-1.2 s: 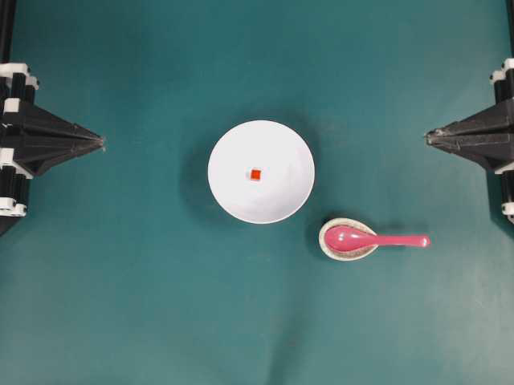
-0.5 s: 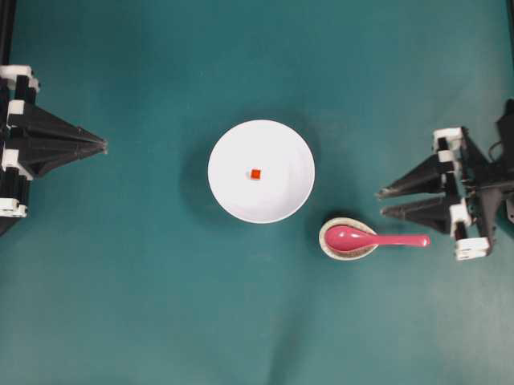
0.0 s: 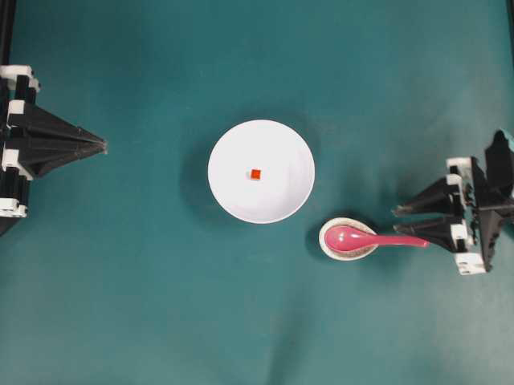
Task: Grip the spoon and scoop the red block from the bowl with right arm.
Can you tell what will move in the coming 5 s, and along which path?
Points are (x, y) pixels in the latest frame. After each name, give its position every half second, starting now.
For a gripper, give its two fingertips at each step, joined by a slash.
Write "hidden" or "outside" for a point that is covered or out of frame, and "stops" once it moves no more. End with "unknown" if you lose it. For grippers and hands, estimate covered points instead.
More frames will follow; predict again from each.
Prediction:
pink spoon: (377, 239) (374, 238) (374, 238) (359, 229) (343, 219) (308, 177) (294, 177) (293, 172) (278, 173) (266, 165) (279, 165)
small red block: (255, 174) (255, 174) (255, 174) (255, 174) (255, 174) (255, 174) (256, 172) (254, 174) (243, 171) (234, 163) (249, 164)
robot's right gripper: (404, 242)/(401, 206) (405, 264)/(402, 226) (401, 258)/(400, 221) (397, 255)/(396, 227) (370, 240)/(371, 211) (330, 184)/(336, 162) (308, 184)/(316, 161) (305, 175)/(313, 151) (289, 179)/(295, 154) (274, 172)/(281, 147) (297, 188)/(303, 162)

